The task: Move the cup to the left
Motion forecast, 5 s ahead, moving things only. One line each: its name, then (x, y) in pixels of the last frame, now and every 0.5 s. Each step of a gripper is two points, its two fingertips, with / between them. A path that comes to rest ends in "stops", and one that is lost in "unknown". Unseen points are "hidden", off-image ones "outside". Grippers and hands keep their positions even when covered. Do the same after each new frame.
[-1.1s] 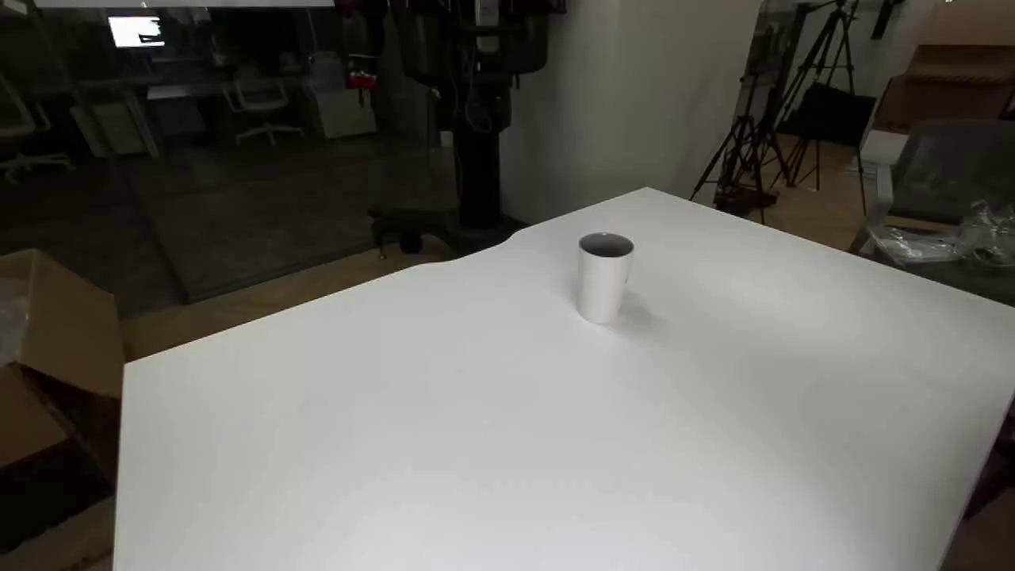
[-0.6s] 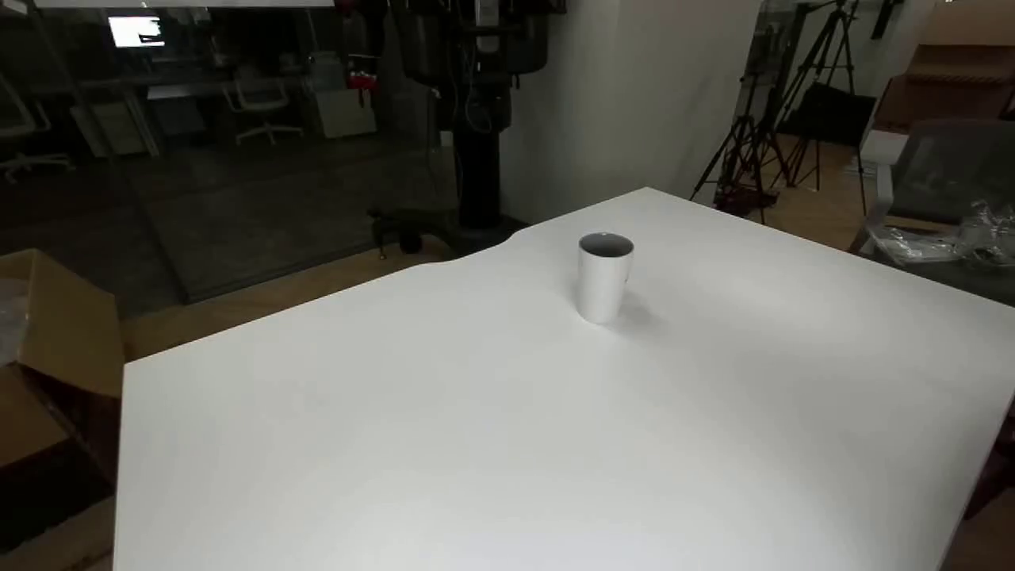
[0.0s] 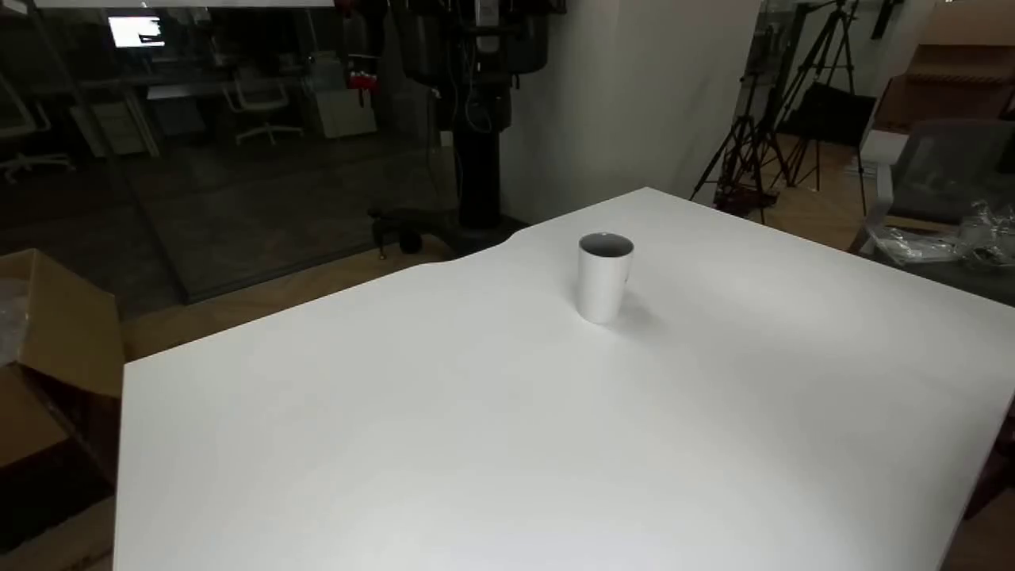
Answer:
gripper: outside (861, 143)/(801, 155) (863, 139)/(800, 148) (809, 158)/(747, 169) (717, 217)/(674, 245) (686, 212)/(645, 239) (638, 223)/(595, 244) (633, 238)/(596, 255) (646, 240)/(615, 257) (629, 237)/(603, 258) (614, 231)/(589, 255)

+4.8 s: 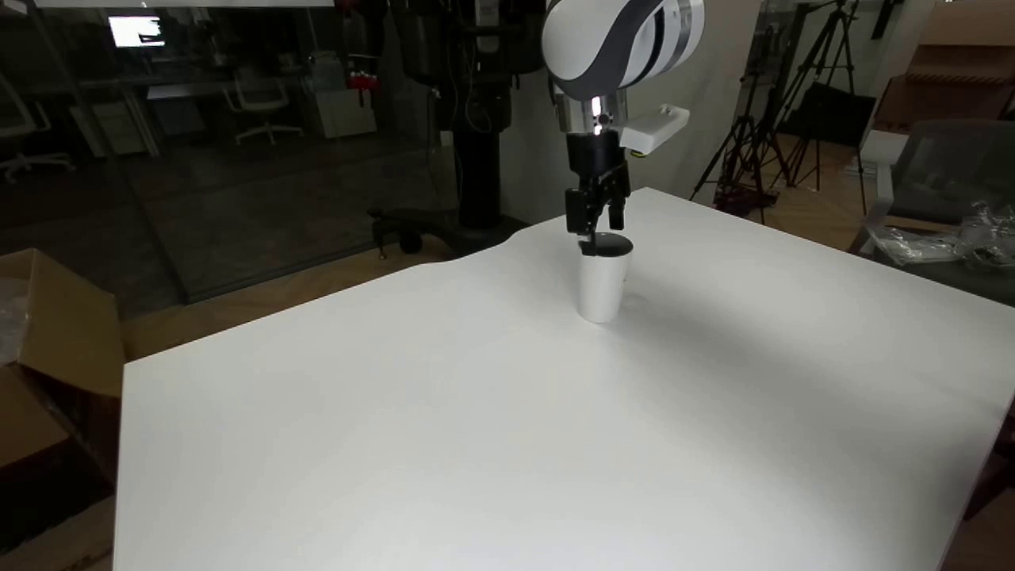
white cup: (603, 279) (603, 279) (603, 279) (603, 279) (603, 279) (603, 277) (606, 274) (603, 277) (593, 288) (574, 305) (561, 316)
gripper: (615, 230)/(590, 254) (618, 235)/(593, 259) (623, 245)/(598, 269) (614, 262)/(594, 282) (604, 264)/(585, 285) (598, 269)/(590, 277) (600, 273)/(597, 276) (596, 273)/(593, 276) (588, 290)/(584, 293) (567, 314)/(564, 318) (548, 317)/(544, 322)

